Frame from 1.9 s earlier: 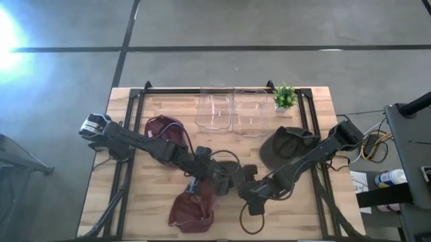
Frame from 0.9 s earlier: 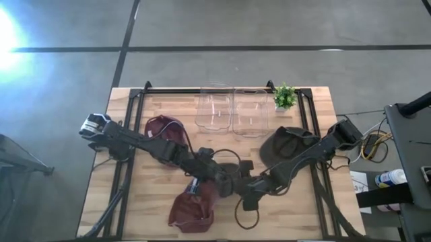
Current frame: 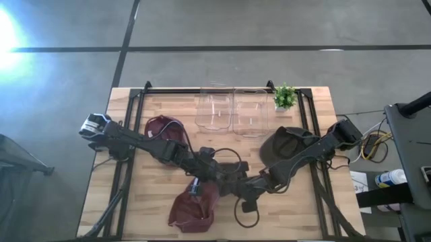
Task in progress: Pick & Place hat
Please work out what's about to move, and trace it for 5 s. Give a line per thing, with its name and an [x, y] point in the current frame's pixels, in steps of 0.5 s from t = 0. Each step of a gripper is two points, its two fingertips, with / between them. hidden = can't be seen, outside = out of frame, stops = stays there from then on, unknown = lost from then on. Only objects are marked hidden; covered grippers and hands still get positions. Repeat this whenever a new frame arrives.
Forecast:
black baseball cap: [222, 177] [221, 177] [221, 177] [220, 177] [219, 176] [218, 177] [219, 178] [223, 157] [221, 121] [211, 106] [209, 105]
robot's left gripper: [216, 180]/[216, 180] [212, 172]/[210, 179] [204, 181]/[201, 189] [207, 181]/[205, 189] [211, 175]/[210, 183] [214, 181]/[214, 182] [213, 185]/[213, 187] [228, 159]/[228, 160] [225, 103]/[226, 103] [214, 93]/[214, 92] [210, 95]/[210, 95]
robot's right gripper: [231, 190]/[231, 188] [231, 189]/[231, 189] [231, 188]/[231, 188] [231, 187]/[231, 187] [231, 188]/[231, 187] [231, 187]/[231, 187] [243, 177]/[242, 169] [260, 151]/[264, 141] [261, 147]/[265, 138] [262, 144]/[267, 135] [262, 144]/[267, 135]

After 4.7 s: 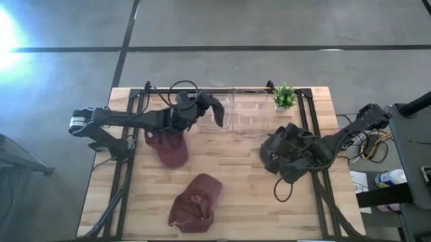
black baseball cap: [209, 108] [209, 104] [208, 100] [188, 89] [169, 81] [170, 83] [176, 89] [183, 103] [187, 126] [206, 142] [207, 147]
clear plastic hat stand: [215, 110] [215, 110] [215, 110] [215, 110] [215, 110] [214, 120] [209, 141] stops
robot's left gripper: [211, 95]/[211, 95] [222, 98]/[222, 98] [222, 89]/[223, 89] [192, 74]/[193, 74] [174, 68]/[174, 68] [174, 68]/[175, 68] [180, 76]/[181, 76] [186, 91]/[187, 91] [192, 116]/[192, 115] [210, 131]/[210, 130] [209, 137]/[210, 136]
robot's right gripper: [262, 144]/[267, 135] [262, 145]/[267, 136] [259, 152]/[262, 142] [230, 142]/[231, 132] [219, 134]/[220, 125] [217, 144]/[217, 143] [214, 162]/[214, 162] [218, 164]/[218, 156] [239, 140]/[242, 130] [249, 138]/[252, 129] [248, 140]/[251, 131]

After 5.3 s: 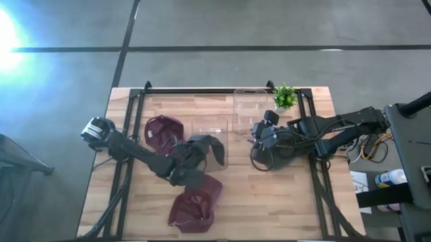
black baseball cap: [207, 149] [209, 140] [211, 134] [211, 140] [211, 145] [210, 135] [208, 125] [208, 121] stops
robot's left gripper: [209, 135]/[210, 135] [211, 129]/[211, 129] [208, 120]/[208, 120] [210, 121]/[211, 120] [214, 133]/[214, 132] [207, 125]/[209, 123] [203, 113]/[205, 111] [202, 109]/[204, 107] [204, 111]/[207, 109] [203, 104]/[206, 102] [206, 105]/[209, 103]
robot's right gripper: [248, 140]/[251, 131] [248, 140]/[251, 131] [249, 141]/[252, 132] [249, 141]/[252, 132] [249, 141]/[252, 132] [249, 140]/[252, 131] [249, 140]/[252, 131] [245, 138]/[248, 130] [236, 125]/[240, 119] [225, 130]/[228, 123] [222, 130]/[225, 124]

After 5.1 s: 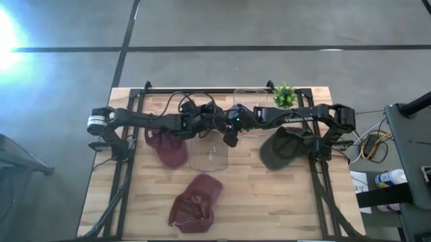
black baseball cap: [209, 118] [209, 119] [209, 120] [211, 123] [212, 126] [214, 126] [216, 124] stops
robot's left gripper: [206, 105]/[209, 103] [206, 105]/[209, 103] [209, 106]/[214, 103] [203, 110]/[209, 109] [199, 114]/[205, 114] [198, 117]/[205, 118] [196, 120]/[203, 120] [199, 122]/[205, 122] [198, 122]/[205, 122] [200, 119]/[206, 120] [200, 118]/[206, 118]
robot's right gripper: [222, 129]/[224, 125] [224, 126]/[224, 126] [224, 127]/[225, 126] [227, 129]/[227, 129] [229, 133]/[229, 132] [230, 128]/[231, 128] [234, 130]/[235, 130] [234, 130]/[235, 130] [234, 130]/[234, 130] [234, 134]/[234, 133] [233, 134]/[236, 132]

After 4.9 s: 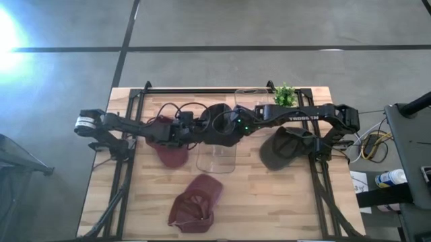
robot's left gripper: [200, 118]/[206, 118] [200, 119]/[206, 119] [202, 119]/[209, 120] [197, 120]/[204, 121] [193, 115]/[200, 117] [192, 122]/[198, 126] [193, 133]/[198, 137] [193, 143]/[198, 146] [192, 141]/[197, 144] [191, 139]/[196, 142] [191, 138]/[196, 141]
robot's right gripper: [233, 134]/[235, 133] [238, 136]/[242, 132] [233, 124]/[237, 119] [230, 130]/[233, 124] [228, 123]/[232, 118] [234, 140]/[237, 135] [247, 157]/[250, 152] [242, 158]/[243, 153] [236, 157]/[236, 152] [233, 145]/[233, 141] [228, 136]/[229, 132]

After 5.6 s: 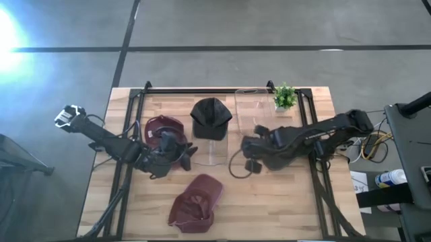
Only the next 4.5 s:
dark gray baseball cap: [288, 147] [288, 147] [288, 147] [288, 147] [288, 147] [284, 149] [268, 164] [255, 186] [248, 190] [246, 190]
robot's left gripper: [193, 144]/[198, 147] [191, 168]/[194, 174] [189, 164]/[192, 170] [189, 160]/[193, 166] [189, 157]/[193, 161] [189, 156]/[194, 160] [192, 168]/[195, 173] [212, 196]/[215, 202] [232, 205]/[235, 213] [233, 206]/[236, 214]
robot's right gripper: [247, 152]/[248, 149] [269, 183]/[269, 180] [292, 183]/[291, 176] [289, 175]/[285, 166] [283, 169]/[280, 160] [280, 164]/[280, 163] [266, 181]/[266, 181] [265, 206]/[264, 206] [257, 210]/[257, 210] [255, 210]/[255, 210]

